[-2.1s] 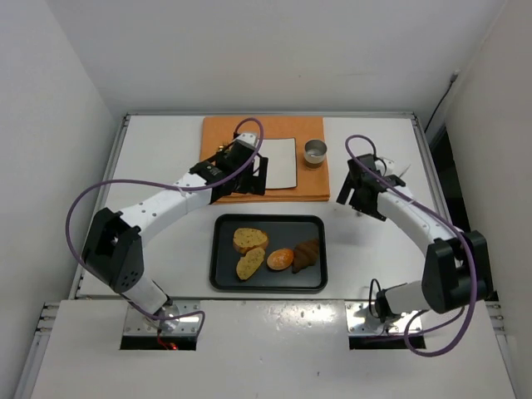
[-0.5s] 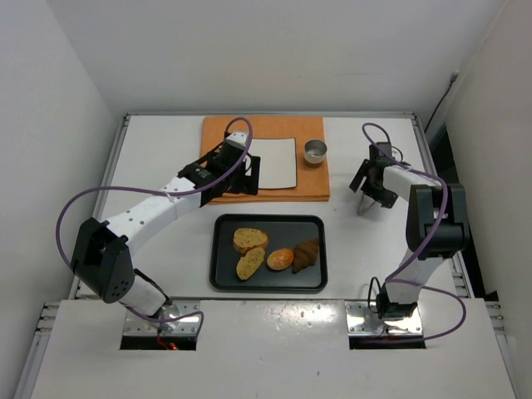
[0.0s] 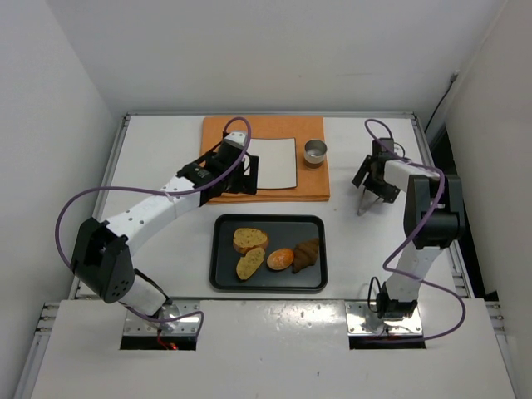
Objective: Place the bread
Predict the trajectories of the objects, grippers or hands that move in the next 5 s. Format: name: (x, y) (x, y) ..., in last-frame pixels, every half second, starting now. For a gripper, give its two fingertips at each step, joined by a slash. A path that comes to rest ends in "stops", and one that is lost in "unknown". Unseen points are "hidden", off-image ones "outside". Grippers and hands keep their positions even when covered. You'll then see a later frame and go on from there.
metal tongs: (379, 180) (379, 180) (380, 176) (376, 182) (346, 219) (314, 233) (291, 234) (288, 242) (288, 227) (287, 198) (277, 156)
thick bread slice: (250, 240) (250, 240) (250, 240) (250, 240) (250, 240) (250, 240) (250, 240) (249, 239) (249, 226) (251, 187) (252, 140)
robot's left gripper: (224, 181)/(253, 184) (224, 183)/(252, 186) (223, 184)/(252, 187) (221, 180)/(250, 183) (210, 169)/(239, 170) (209, 169)/(238, 169) (203, 168)/(232, 168) (202, 169)/(231, 168) (203, 169)/(232, 169) (181, 161)/(211, 155) (181, 163)/(210, 157)
robot's right gripper: (361, 188)/(385, 200) (363, 184)/(386, 196) (369, 186)/(382, 193) (372, 173)/(384, 179) (342, 227)/(354, 230) (309, 237)/(320, 236) (284, 237)/(297, 235) (282, 249)/(293, 246) (285, 235)/(289, 234) (286, 205)/(291, 204) (277, 160)/(282, 160)

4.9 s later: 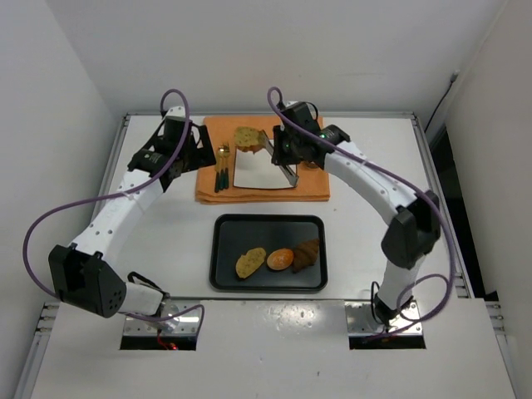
metal tongs: (276, 156) (281, 155) (279, 163) (283, 160) (320, 205) (331, 242) (330, 253) (326, 248) (319, 220) (287, 161) (284, 154)
thick bread slice: (250, 139) (260, 142) (252, 152) stops
dark brown croissant: (305, 255) (305, 255) (305, 255) (305, 255) (305, 255) (305, 255) (305, 255) (301, 249) (287, 214) (262, 149) (269, 145)
robot's left gripper: (181, 163)/(210, 156) (182, 168)/(211, 161) (183, 171)/(211, 164) (184, 171)/(212, 164) (185, 171)/(213, 164) (188, 172)/(216, 165) (190, 172)/(218, 166) (190, 172)/(219, 166) (190, 172)/(218, 165) (185, 171)/(213, 163) (185, 170)/(213, 163)
robot's right gripper: (275, 160)/(280, 159) (280, 160)/(285, 160) (273, 168)/(282, 168) (276, 165)/(287, 165) (320, 201)/(332, 200) (325, 248)/(337, 246) (326, 259)/(340, 257) (328, 257)/(333, 256) (319, 224)/(324, 223) (286, 165)/(291, 164) (284, 158)/(289, 157)

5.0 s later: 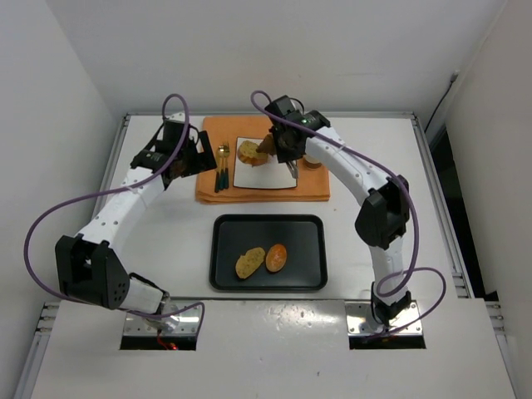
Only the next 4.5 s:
metal tongs: (284, 154) (288, 157) (287, 154) (293, 139) (330, 127) (376, 134) (383, 143) (376, 151) (365, 165) (365, 165)
robot's right gripper: (285, 159)/(290, 158) (288, 164)/(294, 162) (284, 162)/(294, 161) (287, 145)/(298, 143) (324, 127)/(336, 128) (371, 138)/(382, 142) (375, 145)/(387, 150) (367, 158)/(380, 163) (363, 156)/(389, 166) (372, 159)/(399, 173)

